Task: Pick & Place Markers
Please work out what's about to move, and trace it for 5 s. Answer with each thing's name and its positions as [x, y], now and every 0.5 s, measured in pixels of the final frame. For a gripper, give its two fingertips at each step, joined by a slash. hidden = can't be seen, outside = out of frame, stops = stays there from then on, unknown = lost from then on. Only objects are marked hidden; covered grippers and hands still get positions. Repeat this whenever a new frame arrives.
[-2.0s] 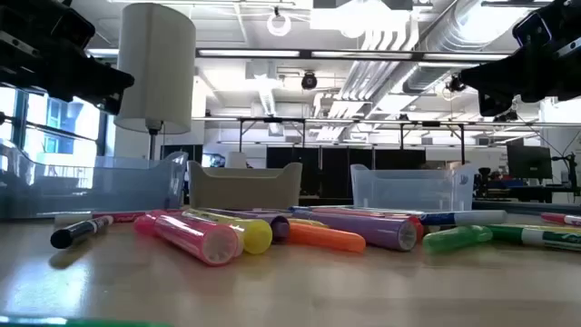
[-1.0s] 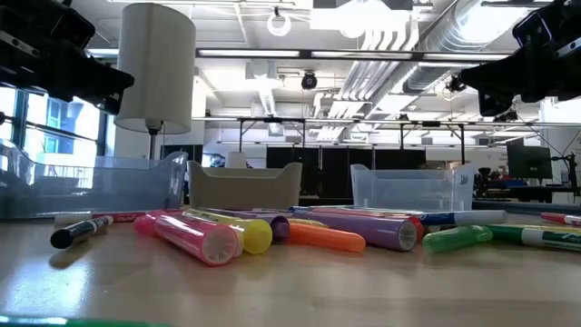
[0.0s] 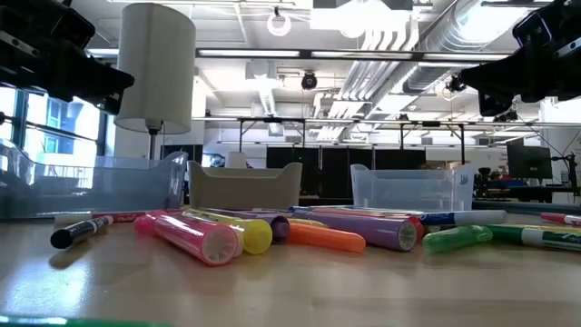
robot's left gripper: [129, 80]/[129, 80] [129, 80]/[129, 80] [129, 80]/[129, 80] [129, 80]/[129, 80] [135, 84]/[135, 84] [148, 83]/[148, 83] [200, 47]/[200, 47] [207, 66]/[207, 66] [167, 107]/[167, 107] [129, 164]/[138, 162] [77, 215]/[112, 210]

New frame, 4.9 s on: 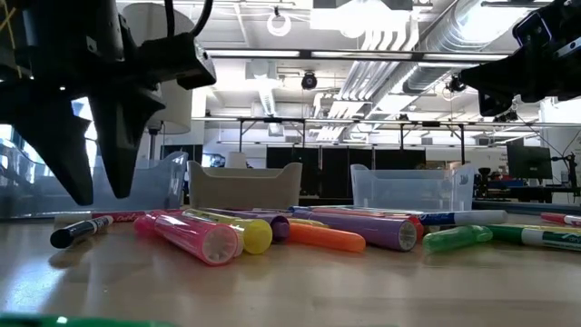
black dry-erase marker: [82, 231] [66, 231] [57, 213] [47, 195] [84, 163] [192, 110] [234, 124] [251, 149] [252, 159] hidden hidden
robot's left gripper: [88, 206]/[121, 200] [33, 257]/[73, 255] [8, 264]/[15, 264] outside [61, 133]/[68, 132] [197, 102]/[201, 100] [247, 122]/[249, 121] [244, 159]/[244, 159] [248, 161]/[249, 161] [263, 131]/[265, 130] [324, 78]/[324, 78]

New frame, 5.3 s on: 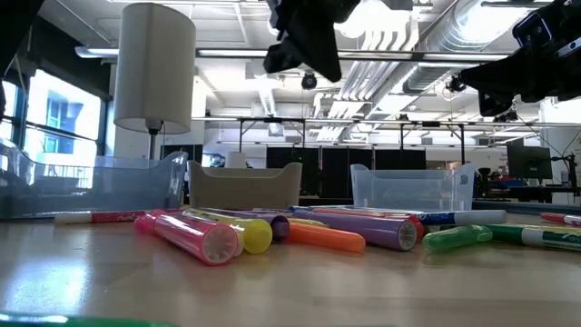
teal pen: [392, 212] [392, 212] [392, 212] [392, 212] [392, 212] [392, 212] [392, 212] [392, 212] [393, 186] [395, 154] [396, 137]
robot's left gripper: [335, 82]/[335, 82] [260, 91]/[260, 91] [165, 72]/[165, 72] [136, 68]/[136, 68] [135, 67]/[135, 67] [143, 61]/[143, 61] [149, 62]/[149, 62] [152, 64]/[152, 64] [151, 65]/[151, 65] [153, 62]/[153, 62] [154, 60]/[154, 60]
robot's right gripper: [460, 78]/[460, 78] [461, 76]/[461, 76] [447, 51]/[447, 51] [394, 85]/[394, 85] [401, 162]/[400, 162] [398, 194]/[381, 189] [395, 206]/[381, 202] [402, 225]/[390, 222] [404, 225]/[400, 224] [384, 132]/[382, 132] [387, 140]/[388, 140]

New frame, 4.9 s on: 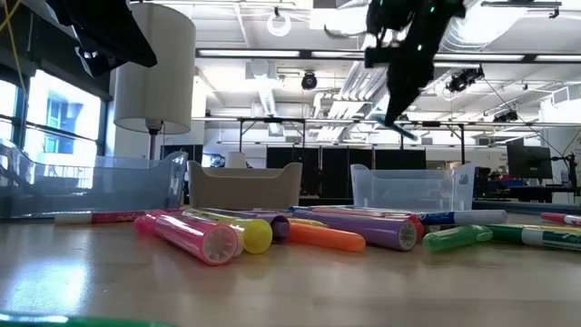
teal pen: [396, 128] [397, 171] [398, 206] stops
green Sharpie highlighter: [64, 323] [64, 323] [64, 323] [64, 323] [64, 323] [64, 323] [64, 323] [64, 323] [89, 317] [130, 305] [172, 260]
robot's left gripper: [154, 60]/[154, 60] [154, 60]/[154, 60] [164, 65]/[164, 61] [157, 71]/[151, 53] [166, 69]/[158, 49] [152, 24]/outside [26, 165]/outside outside outside outside outside
robot's right gripper: [385, 129]/[385, 129] [391, 162]/[392, 162] [398, 155]/[400, 156] [399, 92]/[399, 93] [433, 47]/[433, 47] [562, 88]/[562, 88] outside stops

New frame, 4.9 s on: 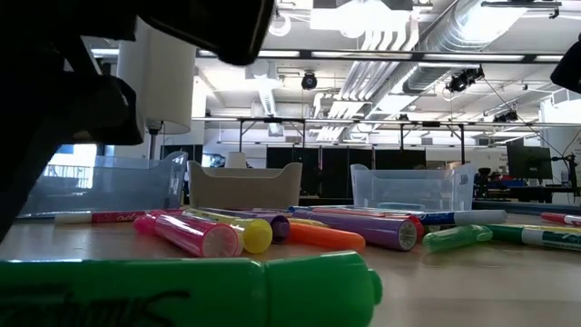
green Sharpie highlighter: [163, 296] [207, 114] [186, 66] [110, 144] [85, 198] [83, 206] stops
white marker with red cap: [572, 220] [572, 220] [572, 220] [572, 220] [572, 220] [572, 220] [572, 220] [572, 220] [571, 220] [564, 220] [465, 129]
thick pink highlighter: [191, 236] [181, 229] stops
slim pink highlighter: [163, 223] [132, 220] [124, 219] stops
robot's left gripper: outside [153, 129]/[151, 123] [164, 57]/[164, 53] [74, 158]/[75, 156] [63, 173]/[65, 168] [132, 111]/[137, 100] [179, 76]/[179, 75] [167, 106]/[167, 106] [170, 113]/[170, 113] [163, 92]/[163, 92] [149, 70]/[149, 70]
robot's right gripper: outside outside [550, 83]/[550, 83] [480, 93]/[480, 93] [442, 91]/[442, 91] [439, 89]/[439, 89] [477, 127]/[477, 127] outside outside outside [476, 138]/[478, 139]

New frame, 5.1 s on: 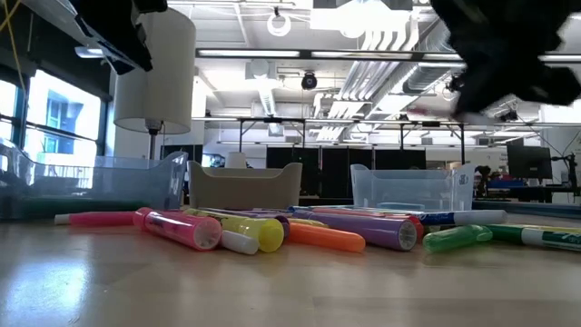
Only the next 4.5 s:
white marker with red cap: [451, 116] [302, 63] [252, 150] hidden hidden hidden hidden hidden hidden hidden
thick pink highlighter: [179, 228] [179, 228] [179, 228] [179, 228] [179, 228] [179, 228] [179, 228] [170, 228] [150, 229] [145, 228]
robot's left gripper: [149, 66]/[149, 66] [154, 61]/[154, 61] [132, 80]/[132, 80] [145, 81]/[144, 80] [175, 79]/[171, 72] [169, 107]/[151, 104] [177, 170]/[151, 172] [168, 214]/[138, 219] [152, 246]/[116, 253] [135, 255]/[120, 259]
robot's right gripper: [451, 118]/[452, 119] [294, 69]/[295, 70] [259, 160]/[260, 160] [270, 158]/[276, 158] [324, 101]/[328, 103] [445, 82]/[445, 83] [465, 96]/[465, 96] stops

